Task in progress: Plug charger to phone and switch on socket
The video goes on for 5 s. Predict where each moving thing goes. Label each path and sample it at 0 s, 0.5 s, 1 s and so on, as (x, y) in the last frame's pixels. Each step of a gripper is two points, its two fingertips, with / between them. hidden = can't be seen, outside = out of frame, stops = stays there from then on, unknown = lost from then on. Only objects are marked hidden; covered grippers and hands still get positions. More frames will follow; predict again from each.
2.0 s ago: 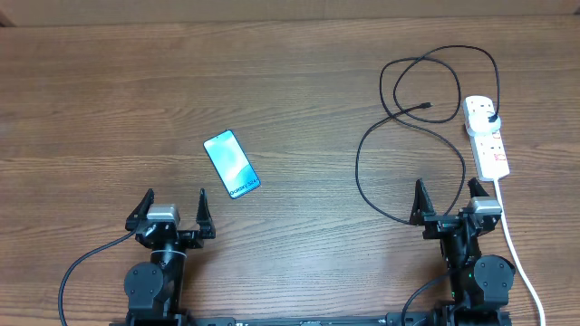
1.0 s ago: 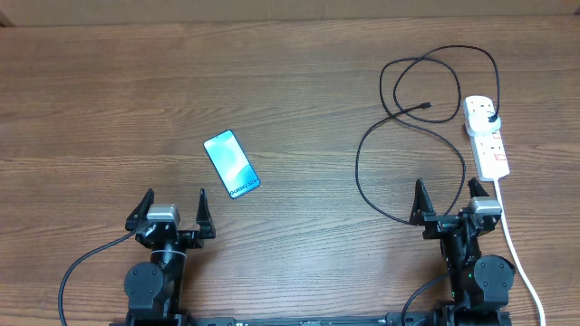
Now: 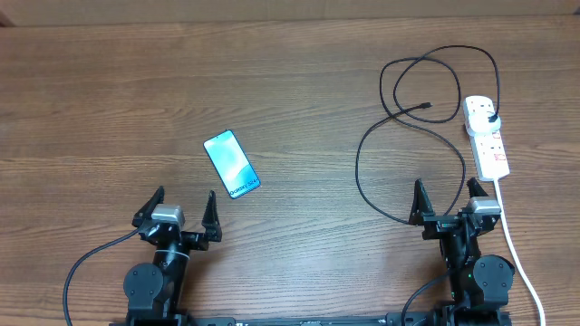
blue-screen smartphone: (232, 164) (232, 164) (232, 164) (232, 164) (232, 164) (232, 164) (232, 164) (232, 164) (231, 165) (249, 168) (265, 168)
robot's left gripper: (163, 190)/(211, 193) (159, 182)/(209, 183) (188, 171)/(232, 170) (199, 191)/(238, 169) (199, 161)/(237, 137) (212, 176)/(249, 156) (210, 175)/(246, 156) (211, 177)/(246, 157) (215, 176)/(242, 159) (238, 173)/(263, 157) (257, 179)/(279, 163)

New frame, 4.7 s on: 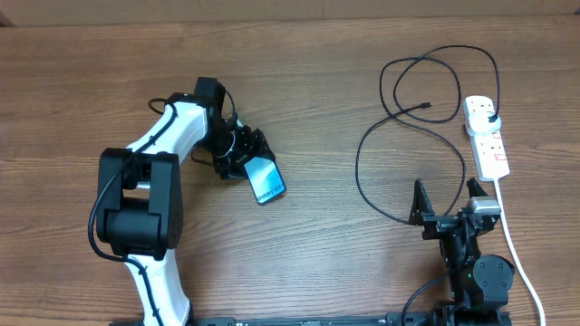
blue-screen smartphone: (260, 169) (268, 166) (276, 163) (288, 156) (297, 147) stops
robot's left gripper: (249, 175)/(273, 159) (258, 179)/(280, 164) (266, 169)/(286, 157) (282, 161)/(295, 151) (293, 152)/(298, 141) (296, 150)/(297, 135) (295, 154)/(298, 131) stops
robot's right gripper: (420, 182)/(469, 180) (420, 182)/(469, 180) (420, 182)/(469, 180) (420, 182)/(469, 180) (420, 182)/(469, 180) (420, 182)/(469, 180) (420, 182)/(469, 180) (420, 182)/(469, 180) (420, 182)/(469, 180) (407, 185)/(430, 185) (390, 209)/(409, 196)

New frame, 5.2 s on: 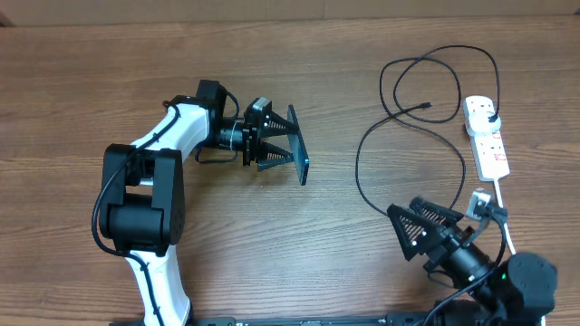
blue-screen smartphone: (298, 145) (298, 145) (298, 145) (298, 145) (298, 145) (299, 145) (308, 151) (333, 152) (330, 166) (332, 156) (314, 140)
robot's left gripper: (295, 155)/(298, 130) (295, 155)/(298, 130) (295, 155)/(298, 130) (295, 155)/(298, 130) (295, 155)/(298, 130) (295, 156)/(298, 129) (278, 152)/(282, 119) (240, 159)/(238, 130) (268, 167)/(272, 152) (280, 152)/(288, 125) (279, 143)/(288, 101)
robot's right gripper: (392, 207)/(414, 199) (325, 208)/(358, 195) (290, 185)/(332, 170) (284, 165)/(314, 155) (291, 161)/(302, 157) (300, 157)/(303, 156) (305, 161)/(305, 161) (343, 165)/(343, 165) (312, 181)/(312, 181) (334, 168)/(334, 168) (314, 143)/(314, 143)

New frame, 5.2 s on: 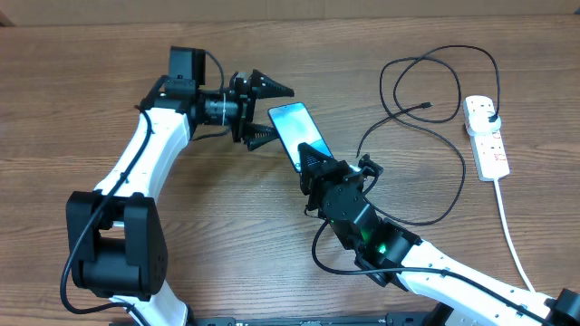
blue-screen smartphone: (301, 138) (303, 138) (310, 130) (314, 121) (313, 120) (311, 120) (292, 126) (274, 148) (272, 149) stops
robot's left gripper: (285, 131)/(293, 92) (305, 123)/(312, 102) (307, 122)/(314, 105) (310, 126)/(318, 106) (312, 121)/(315, 114) (313, 118)/(313, 118) (289, 129)/(289, 129) (273, 150)/(274, 149) (273, 150)/(273, 150) stops
robot's right gripper: (303, 149)/(303, 149) (302, 147)/(302, 147) (307, 140)/(307, 140) (314, 131)/(314, 131) (310, 133)/(310, 133) (312, 131)/(310, 136) (315, 142)/(319, 174) (356, 138)/(388, 166) (363, 124)/(397, 146) (370, 110)/(388, 129) (369, 112)/(379, 124)

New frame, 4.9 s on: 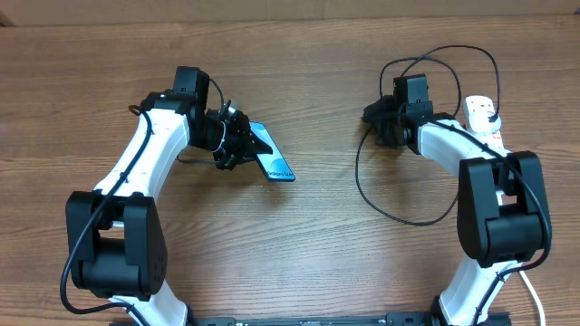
blue-screen smartphone: (269, 151) (269, 151) (269, 153) (268, 156) (267, 157) (267, 157) (267, 157) (267, 157) (271, 151) (279, 133) (283, 126)
black charger cable: (424, 124) (428, 129) (429, 138) (431, 140) (431, 138) (431, 137) (430, 137) (428, 138) (425, 142) (418, 149) (412, 152)
robot's left gripper: (269, 152)/(270, 152) (269, 152)/(270, 152) (268, 153)/(268, 153) (267, 156)/(267, 156) (267, 157)/(267, 157) (267, 157)/(267, 157) (267, 157)/(267, 157) (267, 158)/(267, 158) (268, 156)/(268, 156) (284, 129)/(284, 128) (289, 125)/(289, 125)
robot's right gripper: (369, 111)/(380, 125) (377, 139)/(378, 139) (356, 182)/(361, 183) (342, 173)/(383, 175) (343, 186)/(384, 189) (384, 136)/(421, 151) (385, 144)/(407, 153) (386, 146)/(386, 146) (368, 148)/(368, 148) (354, 196)/(354, 196) (300, 214)/(300, 214)

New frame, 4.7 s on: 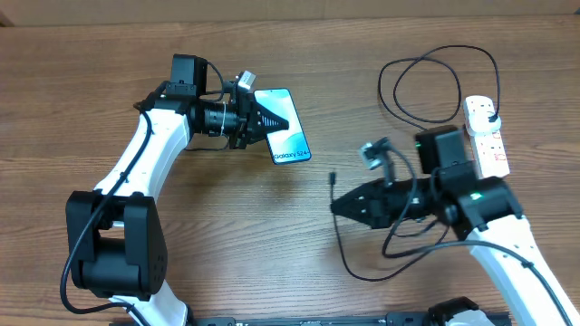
blue-screen smartphone: (283, 126) (284, 126) (284, 127) (291, 131) (293, 133) stops
black charger cable: (415, 151) (410, 153) (405, 154) stops
robot's left gripper: (287, 125)/(287, 125) (290, 125)/(290, 124) (290, 126)/(290, 126) (297, 132)/(297, 132) (298, 137)/(298, 137) stops
robot's right gripper: (334, 207)/(334, 207) (296, 214)/(296, 214) (299, 207)/(299, 207) (306, 209)/(306, 209) (303, 215)/(303, 215) (298, 218)/(298, 218) (300, 222)/(300, 222) (305, 224)/(305, 224) (306, 214)/(306, 214) stops

